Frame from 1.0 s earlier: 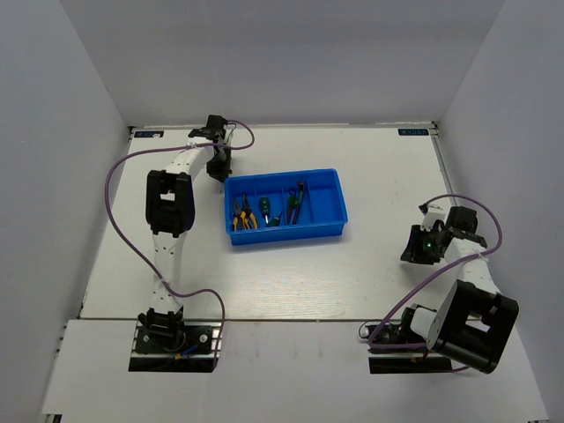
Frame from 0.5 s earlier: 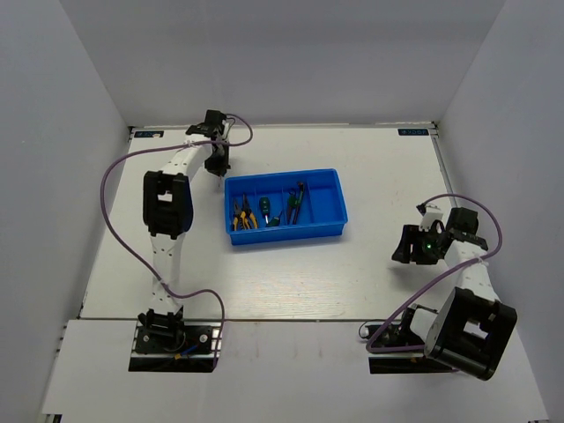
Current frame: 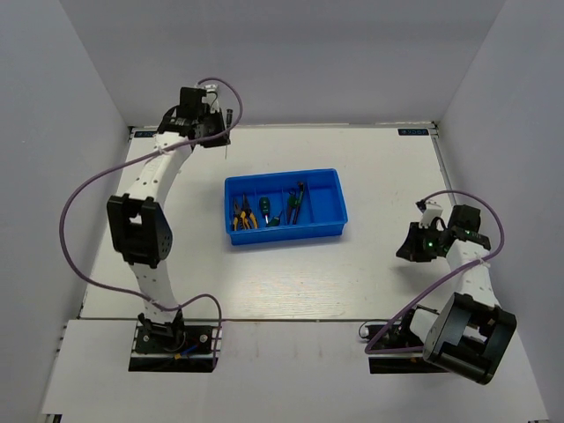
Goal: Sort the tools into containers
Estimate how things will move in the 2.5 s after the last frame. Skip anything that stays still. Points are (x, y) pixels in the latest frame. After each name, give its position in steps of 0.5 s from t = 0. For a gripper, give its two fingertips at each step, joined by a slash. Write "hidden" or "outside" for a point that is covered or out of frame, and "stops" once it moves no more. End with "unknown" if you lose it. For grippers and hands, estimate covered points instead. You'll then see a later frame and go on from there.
thin black and green screwdriver: (228, 132) (286, 149) (321, 184) (323, 192) (325, 198) (326, 202)
robot's left gripper: (228, 142)/(229, 142) (286, 163)/(287, 162) (320, 195)/(320, 194) (325, 196)/(328, 195) (322, 202)/(332, 200) (290, 168)/(317, 178)
robot's right gripper: (398, 254)/(398, 254) (396, 249)/(399, 249) (396, 249)/(399, 249) (396, 248)/(399, 248) (396, 249)/(399, 248) (389, 244)/(413, 243)

